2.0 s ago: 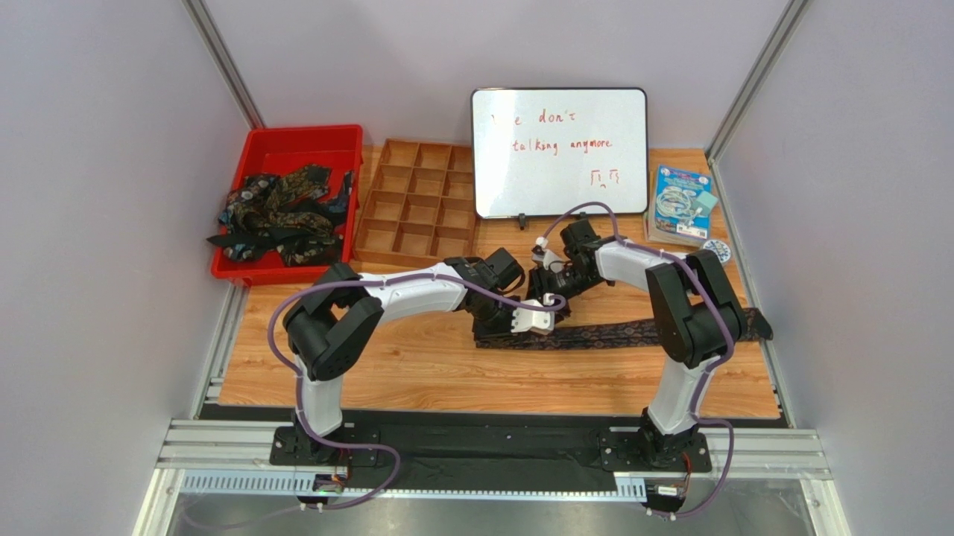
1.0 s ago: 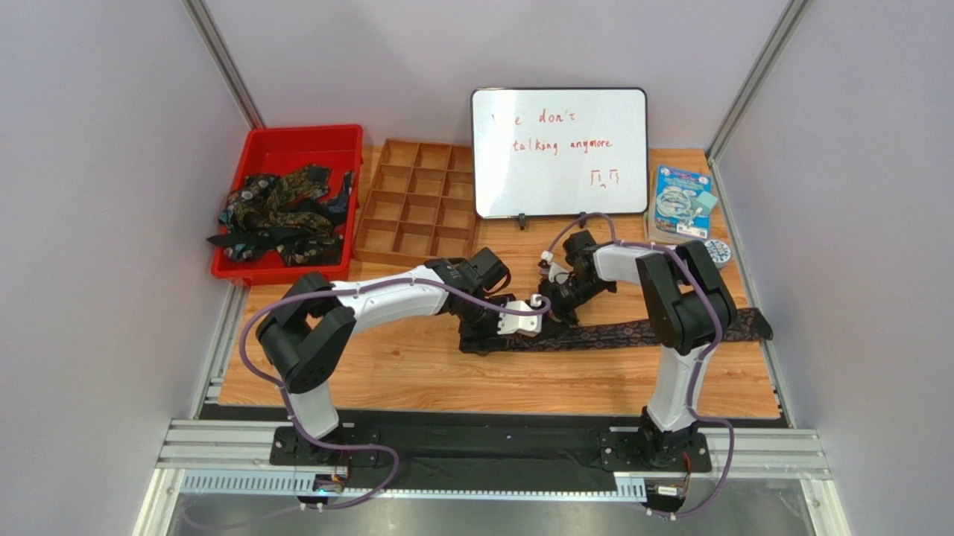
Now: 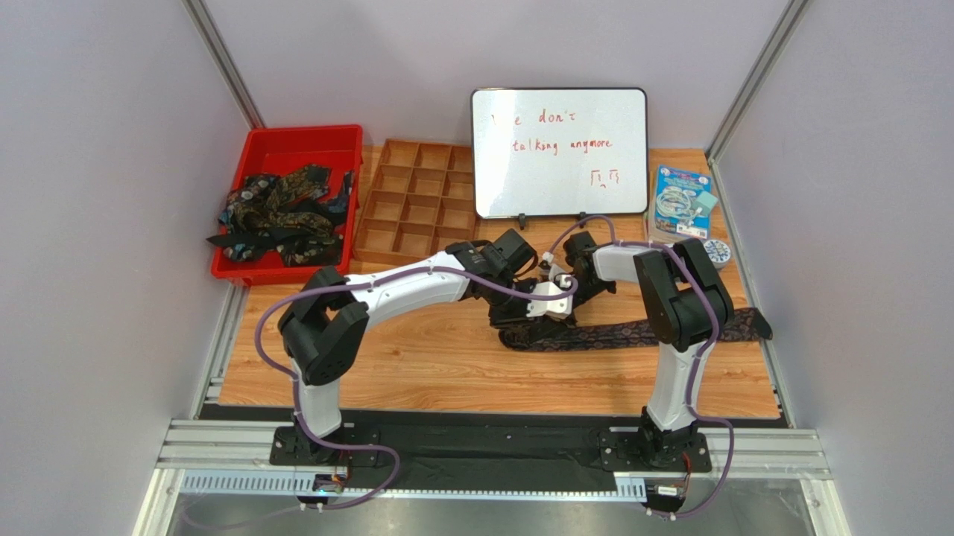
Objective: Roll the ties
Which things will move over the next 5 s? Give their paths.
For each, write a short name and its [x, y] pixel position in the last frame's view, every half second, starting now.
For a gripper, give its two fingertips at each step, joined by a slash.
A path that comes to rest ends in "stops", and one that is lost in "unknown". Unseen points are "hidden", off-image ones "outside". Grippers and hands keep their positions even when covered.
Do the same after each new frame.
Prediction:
robot's left gripper: [522, 320]/[520, 332] [519, 333]/[518, 343] [519, 333]/[518, 343] [518, 333]/[517, 344] [501, 332]/[498, 356] [500, 324]/[500, 356] [507, 329]/[507, 343] [491, 323]/[487, 348] [490, 314]/[487, 340] [506, 318]/[505, 329] [527, 329]/[526, 341]
robot's right gripper: [527, 340]/[527, 340] [527, 338]/[528, 339] [535, 326]/[546, 333] [527, 331]/[532, 333] [535, 337]/[535, 337] [536, 338]/[536, 338] [534, 338]/[534, 338] stops

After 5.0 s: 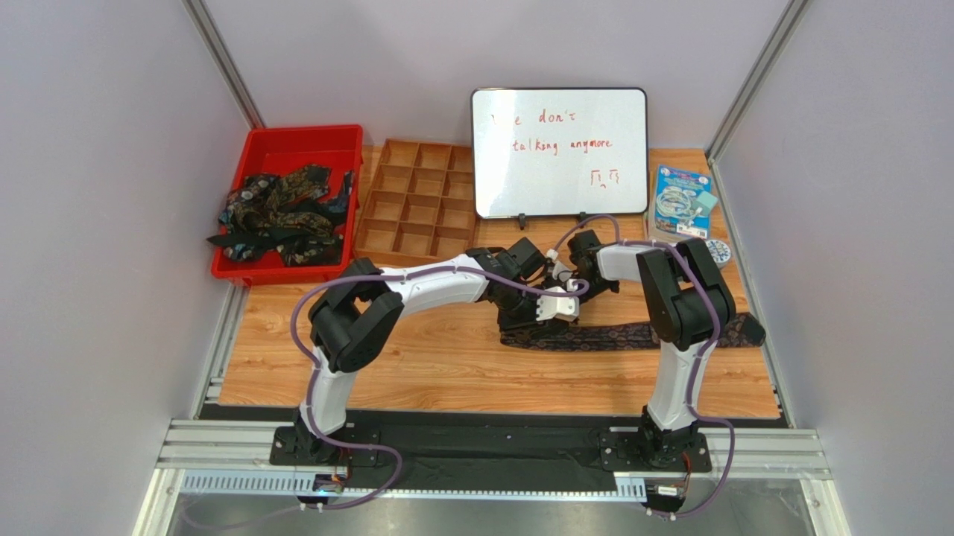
robot's left gripper: [526, 330]/[525, 341] [526, 331]/[525, 343] [525, 331]/[524, 343] [504, 325]/[502, 351] [513, 317]/[509, 349] [519, 331]/[518, 343] [513, 330]/[511, 341] [512, 321]/[508, 349] [517, 327]/[515, 340] stops
robot's right gripper: [528, 336]/[528, 336] [532, 328]/[537, 331] [526, 335]/[531, 338] [528, 340]/[528, 340] [527, 341]/[527, 341] [525, 339]/[525, 339] [523, 333]/[523, 333] [523, 335]/[523, 335] [522, 335]/[522, 335] [536, 312]/[544, 317] [585, 312]/[597, 296]

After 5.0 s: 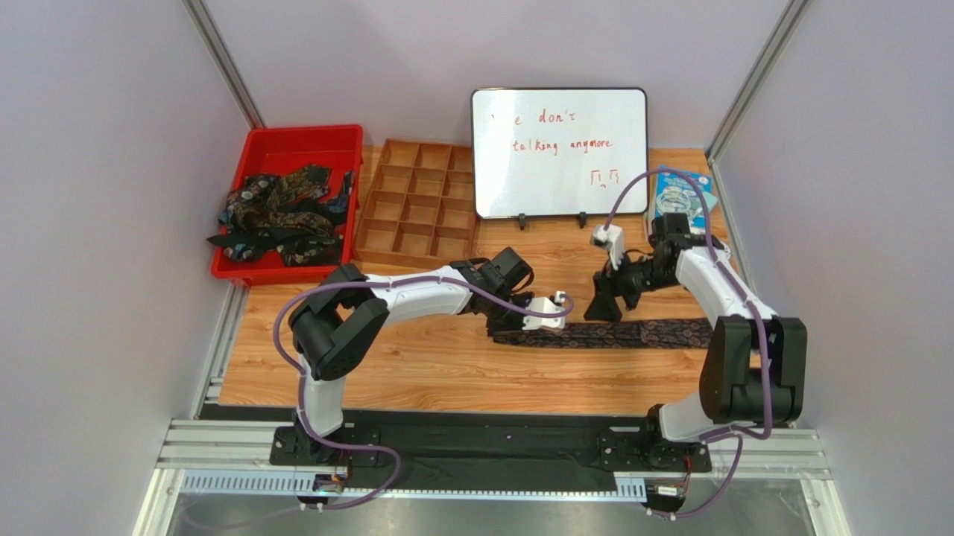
robot's right gripper: [586, 318]/[596, 300] [586, 342]/[578, 307] [598, 354]/[585, 319] [595, 342]/[592, 333] [599, 333]/[597, 302] [549, 306]/[559, 308] [523, 319]/[530, 324] [520, 328]/[527, 332] stops

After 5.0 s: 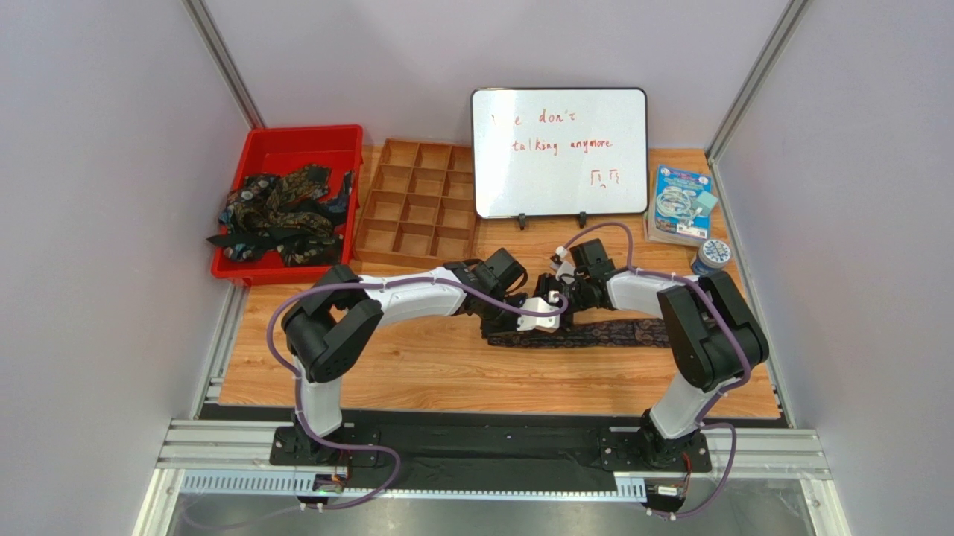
robot's left gripper: [511, 335]/[511, 340] [510, 334]/[509, 340] [509, 334]/[509, 339] [509, 334]/[508, 339] [500, 327]/[497, 354] [496, 324]/[493, 352] [495, 331]/[494, 337] [493, 336]/[492, 342] [492, 338]/[491, 344] [493, 335]/[491, 345] [495, 324]/[493, 351]

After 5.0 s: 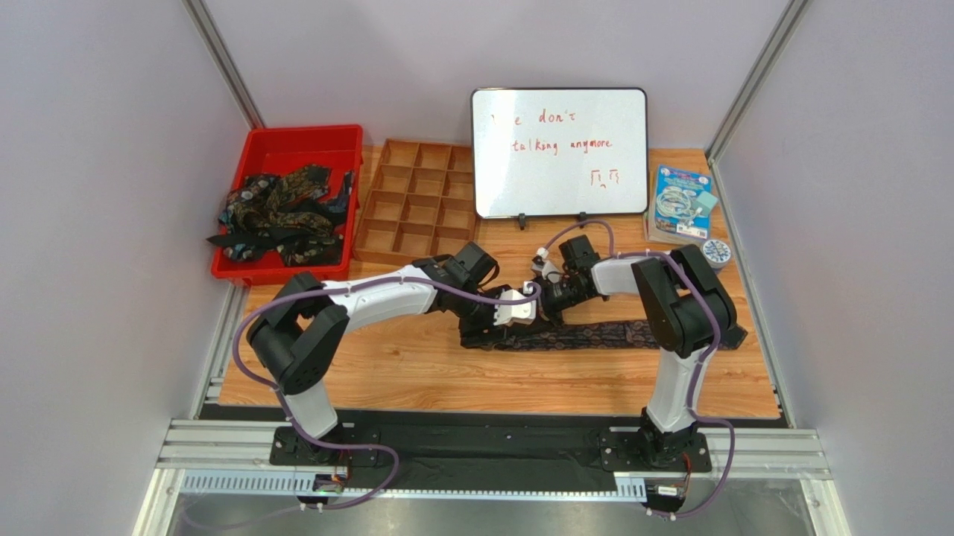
robot's left gripper: [494, 324]/[491, 351] [500, 327]/[502, 353] [512, 328]/[514, 341] [512, 334]/[513, 338] [513, 333]/[514, 337] [512, 333]/[513, 339] [506, 328]/[511, 353] [522, 326]/[526, 347] [514, 335]/[515, 341] stops
robot's right gripper: [512, 333]/[512, 333] [520, 334]/[520, 334] [520, 334]/[520, 334] [527, 324]/[533, 329] [522, 325]/[531, 332] [519, 329]/[519, 329] [533, 333]/[533, 333] [534, 334]/[534, 334] [536, 319]/[544, 326] [520, 333]/[529, 340] [519, 336]/[519, 336]

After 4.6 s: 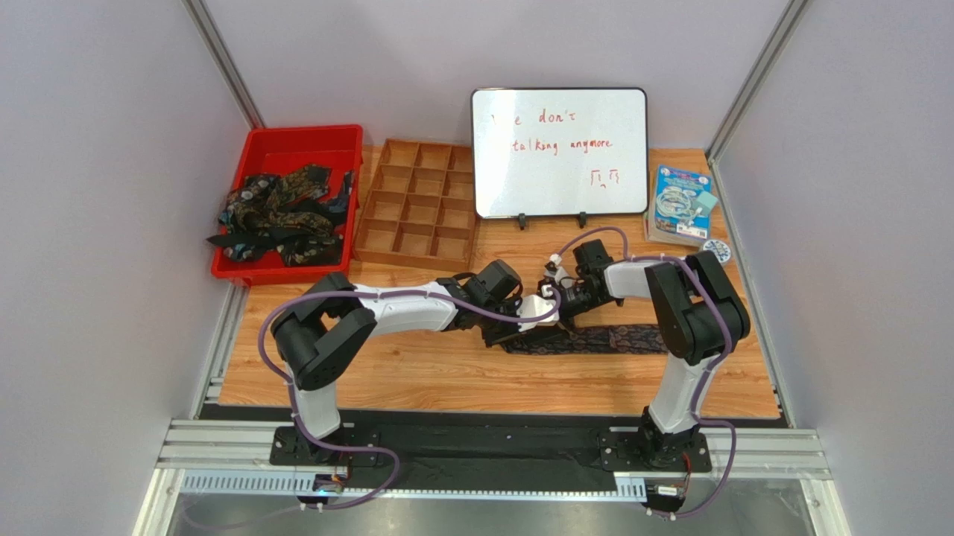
robot's left gripper: [512, 336]/[513, 342] [509, 330]/[511, 347] [513, 323]/[515, 351] [524, 318]/[526, 352] [527, 325]/[529, 345] [526, 334]/[526, 338] [525, 332]/[526, 337] [518, 340]/[518, 344] stops
robot's right gripper: [518, 335]/[525, 342] [524, 337]/[524, 337] [536, 334]/[536, 334] [536, 335]/[536, 335] [538, 336]/[538, 336] [540, 331]/[543, 333] [545, 350]/[546, 350] [539, 340]/[540, 340] [555, 356]/[555, 356] [528, 346]/[528, 346] [532, 347]/[532, 347]

